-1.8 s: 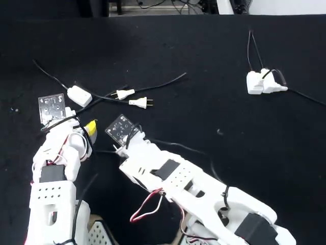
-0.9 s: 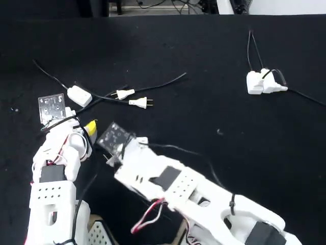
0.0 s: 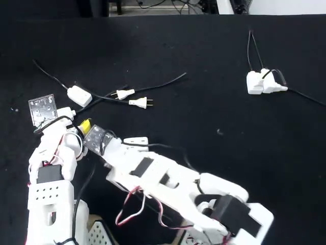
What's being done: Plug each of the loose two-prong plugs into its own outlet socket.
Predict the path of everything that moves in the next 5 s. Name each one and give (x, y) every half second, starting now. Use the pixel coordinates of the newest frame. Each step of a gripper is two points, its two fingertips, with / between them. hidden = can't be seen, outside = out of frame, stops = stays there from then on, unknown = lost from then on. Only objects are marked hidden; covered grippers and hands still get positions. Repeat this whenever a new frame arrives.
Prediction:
white two-prong plug with black cord: (112, 168) (110, 169) hidden hidden (118, 146) (124, 143) (129, 145) hidden hidden hidden (171, 113)
left gripper: (89, 119)/(64, 124) (89, 119)/(64, 124) (79, 117)/(56, 125) (84, 117)/(59, 123) (97, 121)/(72, 123) (113, 127)/(89, 124) (112, 126)/(87, 125) (106, 124)/(82, 125) (101, 122)/(76, 125) (97, 121)/(73, 125) (97, 121)/(73, 125)
right gripper: (111, 173)/(116, 165) (108, 174)/(114, 166) (110, 174)/(115, 166) (113, 161)/(118, 153) (117, 151)/(122, 142) (122, 147)/(127, 139) (125, 150)/(131, 142) (124, 150)/(130, 142) (123, 150)/(129, 143) (135, 141)/(142, 135) (168, 117)/(176, 112)

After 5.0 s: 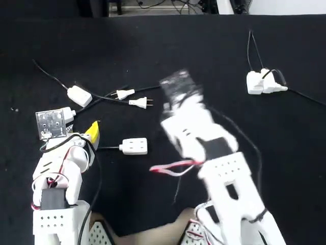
white two-prong plug with black cord: (171, 113) hidden hidden hidden (184, 102) (184, 105) hidden hidden hidden hidden hidden
right gripper: (168, 117)/(176, 112) (177, 130)/(186, 127) (177, 106)/(186, 103) (178, 105)/(188, 102) (180, 105)/(191, 101) (179, 112)/(189, 108) (177, 130)/(186, 126) (180, 132)/(189, 128) (182, 134)/(192, 131) (185, 134)/(194, 131) (187, 133)/(196, 131)

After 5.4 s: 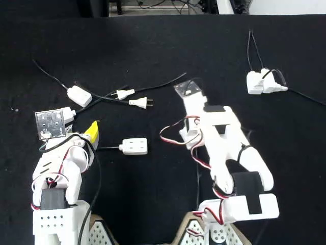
white two-prong plug with black cord: hidden hidden (134, 119) (119, 135) (119, 137) (121, 138) (123, 140) (124, 139) (124, 139) (130, 136) (132, 136)
left gripper: (97, 121)/(72, 125) (97, 121)/(72, 125) (97, 121)/(72, 125) (100, 120)/(78, 122) (109, 125)/(88, 119) (112, 128)/(90, 120) (113, 130)/(91, 122) (114, 128)/(91, 123) (115, 126)/(92, 124) (122, 127)/(98, 124) (124, 130)/(100, 127)
right gripper: (189, 133)/(198, 131) (189, 133)/(198, 131) (131, 125)/(140, 118) (117, 140)/(123, 132) (118, 142)/(124, 134) (120, 143)/(125, 135) (122, 145)/(127, 137) (123, 144)/(128, 136) (124, 144)/(129, 136) (130, 142)/(135, 134) (131, 142)/(137, 134)

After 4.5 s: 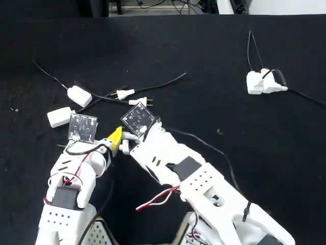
white two-prong plug with black cord: (130, 136) (132, 136) (133, 136) (135, 134) (137, 132) (137, 133) (137, 134) (136, 135) (135, 136) stops
left gripper: (122, 127)/(98, 124) (124, 130)/(100, 127) (125, 133)/(103, 130) (129, 135)/(107, 131) (128, 134)/(106, 130) (125, 131)/(102, 128) stops
right gripper: (130, 142)/(135, 134) (131, 142)/(137, 134) (131, 141)/(138, 134) (133, 139)/(140, 132) (134, 137)/(142, 130) (134, 138)/(142, 132) (134, 139)/(142, 133) (133, 140)/(141, 134) (133, 141)/(140, 135) stops

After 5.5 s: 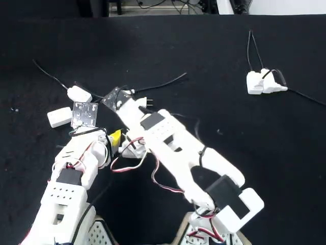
white two-prong plug with black cord: (132, 140) (130, 147) (129, 144) (135, 142) (151, 137) hidden hidden hidden hidden (136, 142) hidden
left gripper: (121, 129)/(98, 128) (121, 130)/(98, 128) (123, 132)/(101, 129) (128, 133)/(105, 129) (128, 132)/(105, 129) (128, 132)/(105, 129) (128, 132)/(105, 129) (126, 131)/(104, 125) (125, 129)/(103, 121) (124, 127)/(102, 119) (124, 125)/(102, 119)
right gripper: (130, 144)/(138, 138) (129, 152)/(135, 144) (128, 150)/(134, 142) (134, 147)/(140, 139) (148, 142)/(155, 135) (148, 145)/(155, 139) (144, 149)/(151, 143) (141, 148)/(147, 142) (137, 147)/(143, 140) (135, 148)/(142, 141) (136, 152)/(143, 144)

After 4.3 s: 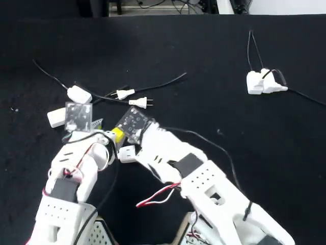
white two-prong plug with black cord: (136, 142) hidden hidden hidden hidden hidden (133, 162) hidden hidden hidden (138, 152)
left gripper: (124, 128)/(102, 119) (124, 126)/(102, 119) (124, 124)/(101, 119) (125, 134)/(103, 127) (126, 142)/(105, 133) (127, 143)/(106, 134) (116, 136)/(94, 132) (93, 121)/(68, 126) (91, 120)/(66, 126) (91, 120)/(66, 126) (100, 123)/(77, 125)
right gripper: (135, 147)/(141, 139) (136, 151)/(142, 143) (137, 154)/(143, 146) (137, 155)/(143, 148) (136, 157)/(143, 149) (134, 161)/(140, 153) (130, 167)/(137, 159) (129, 168)/(135, 160) (132, 168)/(138, 161) (135, 163)/(141, 155) (138, 157)/(143, 149)

